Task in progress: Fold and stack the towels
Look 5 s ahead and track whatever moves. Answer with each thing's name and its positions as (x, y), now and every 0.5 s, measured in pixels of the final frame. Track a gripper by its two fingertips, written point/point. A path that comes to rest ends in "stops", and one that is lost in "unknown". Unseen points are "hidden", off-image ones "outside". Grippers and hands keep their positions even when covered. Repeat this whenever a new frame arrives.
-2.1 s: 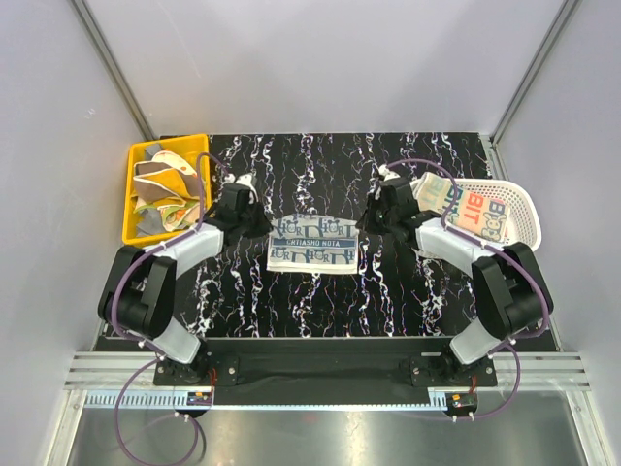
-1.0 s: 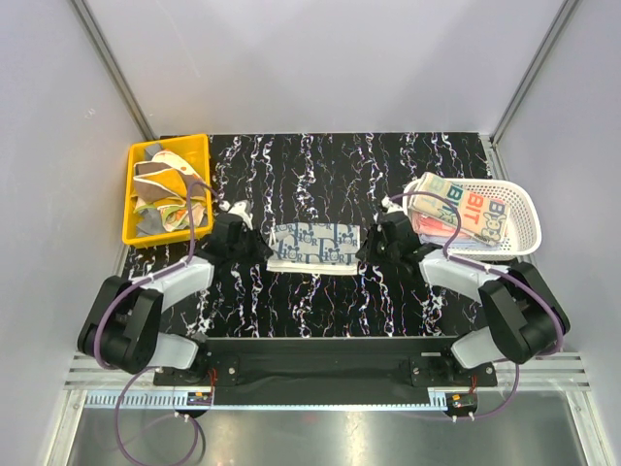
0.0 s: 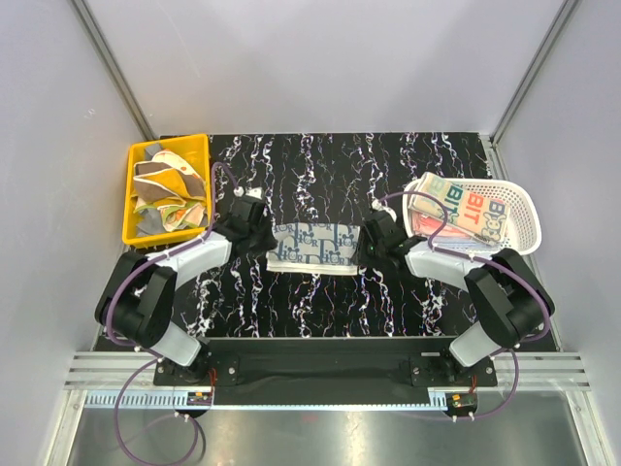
robot's left gripper: (273, 244)/(275, 243) (270, 255)/(271, 255) (263, 236)/(271, 234) (263, 234)/(271, 232) (269, 235)/(274, 234) (269, 234)/(270, 234) (267, 230)/(267, 230) (266, 230)/(269, 229) (267, 229)/(270, 228) (280, 248)/(280, 248) (277, 258)/(277, 258)

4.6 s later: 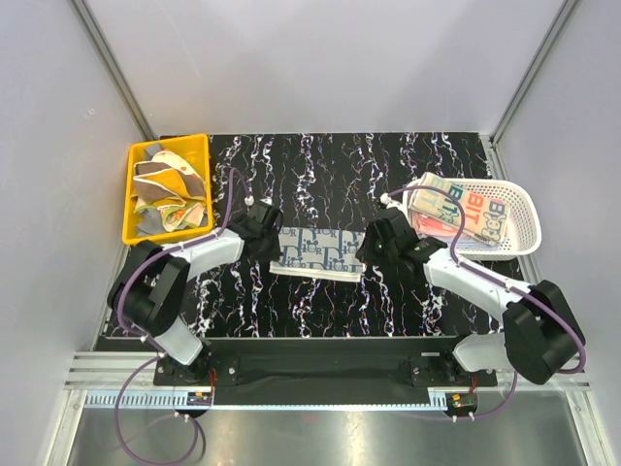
blue patterned towel: (317, 253) (315, 255) (312, 256) (313, 258) (318, 260) (330, 253) (371, 226) (415, 204) (432, 200) (455, 208) (458, 208)
robot's left gripper: (278, 256)/(278, 256) (277, 258)/(277, 258) (265, 262)/(271, 262) (319, 248)/(326, 248) (336, 268)/(341, 268) (328, 249)/(334, 249) (292, 244)/(300, 245) (284, 250)/(291, 252) (285, 255)/(292, 257) stops
robot's right gripper: (358, 255)/(362, 256) (346, 271)/(349, 272) (352, 275)/(358, 276) (351, 251)/(372, 256) (343, 253)/(356, 257) (361, 258)/(361, 258) (399, 200)/(399, 200) (442, 187)/(442, 187) (460, 180)/(460, 180) (474, 190)/(508, 196) (452, 185)/(484, 197)

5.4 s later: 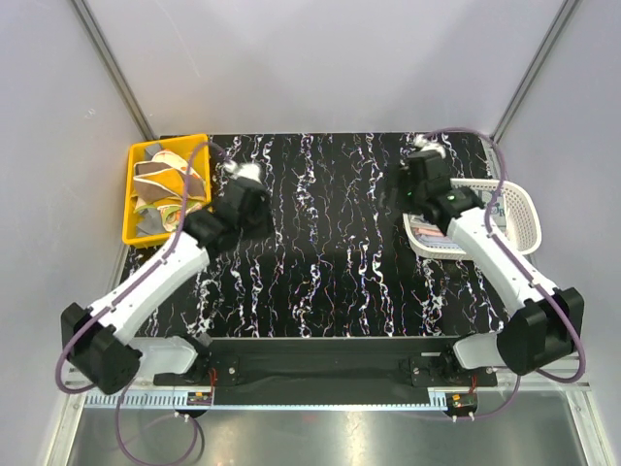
yellow and brown bear towel: (165, 183) (165, 183) (165, 183) (165, 183) (163, 175) (168, 156) (238, 182) (287, 252) (299, 278) (303, 286) (304, 288)
robot's left gripper: (258, 226)/(272, 225) (187, 197)/(199, 189) (188, 199)/(198, 192) (186, 197)/(187, 197) (167, 145)/(167, 145) (157, 90)/(157, 90) (277, 127)/(277, 127) (344, 285)/(344, 285) (304, 290)/(320, 290) (224, 240)/(234, 232) (225, 245)/(234, 238)
robot's right gripper: (384, 199)/(416, 204) (357, 214)/(387, 216) (351, 220)/(380, 221) (351, 221)/(379, 222) (350, 221)/(378, 223) (350, 221)/(378, 222) (361, 218)/(391, 220) (374, 208)/(405, 214) (327, 218)/(355, 217) (306, 216)/(325, 213) (294, 224)/(312, 219)

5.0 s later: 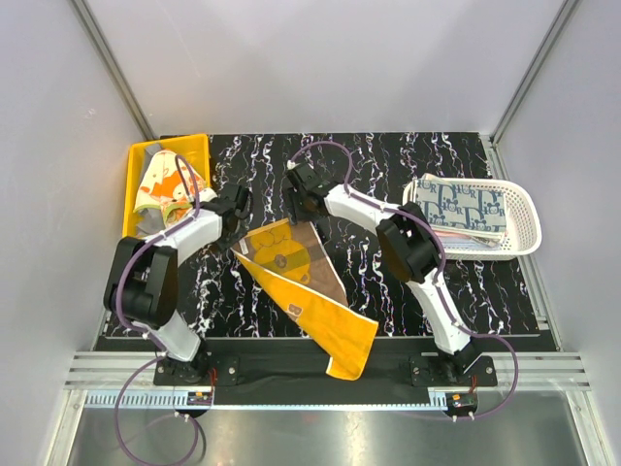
yellow and brown bear towel: (304, 288) (304, 288) (302, 285) (300, 279) (302, 230) (310, 210) (313, 213) (310, 212) (304, 199) (300, 215) (299, 222)
robot's left gripper: (225, 246)/(234, 239) (228, 244)/(235, 239) (231, 235)/(233, 234) (237, 214)/(237, 214) (235, 178)/(235, 178) (228, 170)/(228, 170) (232, 150)/(232, 150) (264, 122)/(264, 122) (268, 140)/(268, 140) (255, 177)/(255, 177) (253, 200)/(253, 200)
robot's right gripper: (294, 223)/(311, 219) (302, 221)/(308, 219) (305, 219)/(305, 219) (318, 212)/(318, 212) (348, 162)/(348, 162) (376, 158)/(376, 158) (389, 138)/(389, 138) (360, 132)/(360, 132) (353, 146)/(353, 146) (341, 187)/(341, 187) (341, 205)/(341, 205)

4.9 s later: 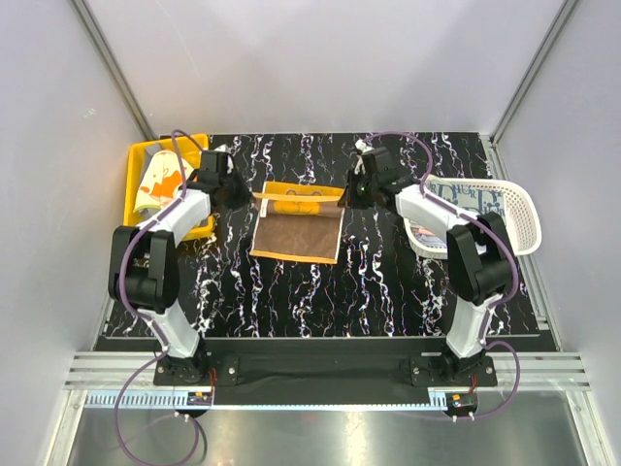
yellow and brown bear towel: (299, 221) (299, 224) (299, 226) (299, 226) (299, 227) (299, 227) (296, 232) (292, 236) (292, 239) (294, 240) (304, 247)
robot's left gripper: (253, 199)/(253, 199) (254, 210)/(254, 210) (253, 227)/(253, 227) (250, 234)/(253, 232) (245, 220)/(251, 218) (259, 220)/(264, 218) (258, 241)/(263, 239) (254, 247)/(258, 245) (247, 239)/(253, 236) (252, 243)/(258, 242) (264, 252)/(268, 251)
robot's right gripper: (341, 204)/(341, 204) (342, 219)/(342, 219) (339, 234)/(339, 234) (338, 245)/(340, 245) (336, 231)/(342, 232) (332, 231)/(338, 232) (328, 252)/(334, 252) (323, 263)/(328, 263) (319, 277)/(326, 277) (311, 254)/(326, 253) (309, 249)/(323, 248)

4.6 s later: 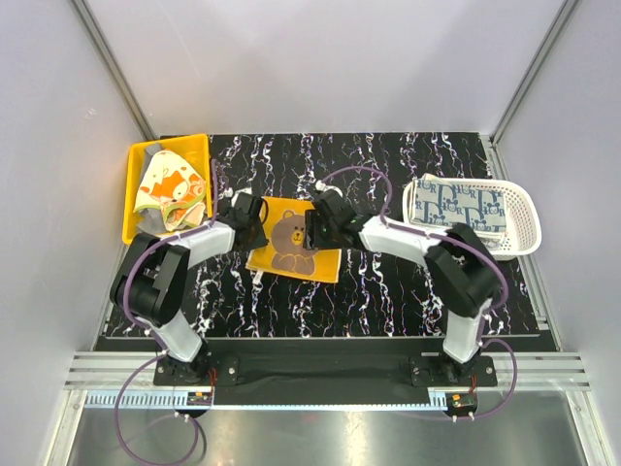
yellow and brown bear towel: (295, 240) (308, 250) (310, 255) (310, 255) (310, 255) (310, 253) (310, 253) (310, 253) (310, 253) (312, 248) (314, 232)
robot's left gripper: (257, 245)/(262, 243) (267, 262)/(271, 261) (260, 240)/(267, 238) (261, 229)/(268, 227) (255, 224)/(264, 222) (261, 222)/(272, 219) (258, 222)/(268, 218) (261, 217)/(271, 213) (262, 219)/(271, 216) (269, 214)/(269, 214) (278, 186)/(278, 186)
robot's right gripper: (306, 245)/(320, 245) (316, 255)/(330, 254) (332, 241)/(348, 241) (339, 221)/(355, 221) (342, 217)/(356, 217) (344, 216)/(353, 216) (344, 216)/(353, 216) (344, 216)/(353, 216) (344, 215)/(352, 215) (348, 215)/(348, 215) (356, 200)/(356, 200)

